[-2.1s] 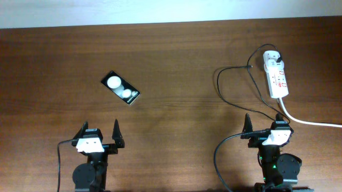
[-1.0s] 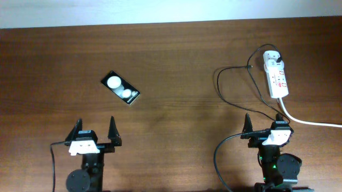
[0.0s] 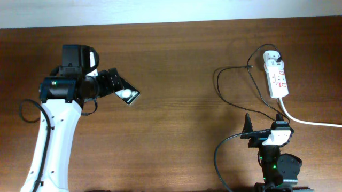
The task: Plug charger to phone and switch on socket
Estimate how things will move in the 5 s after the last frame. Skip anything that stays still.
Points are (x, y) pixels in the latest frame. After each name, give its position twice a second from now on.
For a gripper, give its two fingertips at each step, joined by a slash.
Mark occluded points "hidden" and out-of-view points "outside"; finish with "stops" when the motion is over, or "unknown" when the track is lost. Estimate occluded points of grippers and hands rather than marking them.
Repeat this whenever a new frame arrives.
black Galaxy phone: (121, 87) (121, 87) (121, 87) (121, 87) (121, 87) (121, 87) (121, 87) (121, 90) (122, 82) (118, 61) (115, 85)
robot's left gripper: (93, 91)/(119, 81) (99, 86)/(119, 69) (108, 88)/(125, 72) (111, 95)/(128, 80) (113, 95)/(130, 81) (115, 98)/(131, 82) (116, 96)/(130, 82) (117, 98)/(129, 87) (117, 87)/(131, 78) (110, 64)/(128, 51) (103, 93)/(127, 86)

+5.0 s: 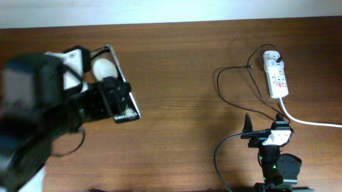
black Galaxy phone: (115, 85) (151, 97) (157, 93) (156, 89) (156, 88) (156, 88) (157, 87) (162, 85) (168, 83) (176, 101) (163, 107)
robot's left gripper: (103, 93)/(127, 86) (144, 102)/(159, 91) (152, 100)/(161, 85) (151, 96)/(160, 80) (151, 95)/(160, 80) (151, 95)/(160, 80) (149, 94)/(158, 79) (156, 92)/(167, 78) (132, 82)/(147, 67) (128, 116)/(139, 99) (158, 105)/(163, 86)
robot's right gripper: (248, 114)/(277, 114) (248, 114)/(277, 115) (244, 114)/(268, 115) (220, 131)/(231, 124) (189, 117)/(202, 106) (151, 92)/(166, 91) (152, 91)/(162, 91) (159, 92)/(163, 92) (172, 89)/(172, 89) (198, 111)/(198, 111) (169, 112)/(169, 112)

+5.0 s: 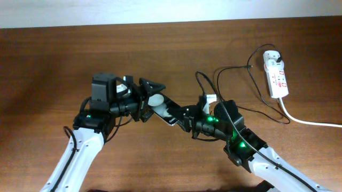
black Galaxy phone: (163, 107) (164, 102) (159, 104) (151, 111) (151, 111) (151, 111) (151, 111) (151, 112) (152, 112) (165, 98) (167, 82)
black charger cable: (252, 87) (252, 87) (252, 87) (252, 87) (252, 88) (251, 90) (248, 97) (248, 96) (248, 96) (252, 103) (240, 114)
robot's left gripper: (158, 105)/(163, 86) (163, 99)/(163, 94) (163, 97)/(163, 96) (152, 110)/(153, 109) (152, 110)/(152, 110) (152, 110)/(152, 110) (152, 110)/(152, 110) (152, 110)/(152, 110) (152, 111)/(153, 110) (166, 96)/(166, 96) (168, 81)/(168, 81)
robot's right gripper: (169, 112)/(169, 112) (169, 106)/(169, 106) (170, 106)/(173, 114) (190, 113)/(213, 117) (220, 64)/(242, 72) (220, 73)/(222, 74) (196, 90)/(213, 89) (200, 87)/(210, 88) (207, 85)/(209, 86) (221, 100)/(221, 100) (205, 134)/(205, 134)

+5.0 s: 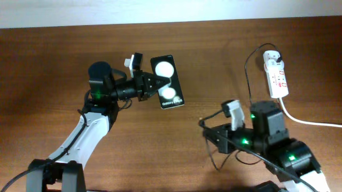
black charger cable: (240, 114) (233, 113) (231, 112) (231, 113) (231, 113) (230, 113) stops
robot's right gripper: (205, 134)/(205, 134) (177, 126)/(177, 126) (175, 124)/(175, 124) (177, 127)/(177, 127) (176, 126)/(176, 126) (175, 125)/(175, 125) (176, 125)/(176, 125) (175, 124)/(175, 124) (171, 121)/(172, 120) (163, 133)/(175, 127) (172, 118)/(172, 118)

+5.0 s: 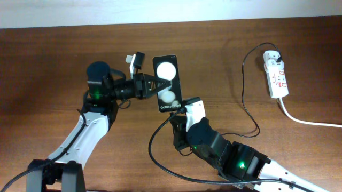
black Galaxy phone: (167, 83) (168, 83) (176, 90) (181, 91) (185, 92) stops
black charger cable: (228, 111) (228, 111) (234, 111) stops
robot's left gripper: (170, 84)/(170, 84) (170, 83)/(170, 83) (177, 89)/(178, 89) (183, 86)/(183, 85) (182, 92)/(190, 90) (143, 96)/(162, 89) (71, 140)/(105, 132) outside/(99, 191) outside outside outside
robot's right gripper: (172, 118)/(172, 118) (168, 116)/(173, 113) (207, 139)/(234, 125) (207, 139)/(234, 125) (208, 140)/(235, 127) (205, 146)/(231, 131) (175, 134)/(200, 125) (266, 103)/(266, 103) (289, 74)/(289, 74) (283, 70)/(283, 70) (282, 71)/(282, 71)

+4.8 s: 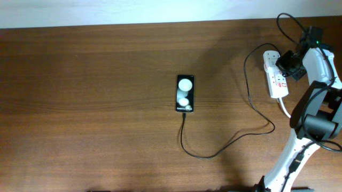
robot's left gripper: outside outside outside outside (59, 177)/(97, 176) (84, 121)/(113, 119) (92, 122)/(119, 121) stops
robot's right gripper: (282, 71)/(282, 71) (279, 73)/(279, 73) (317, 50)/(317, 50) outside outside outside outside outside outside (289, 135)/(319, 130) (283, 108)/(309, 112)

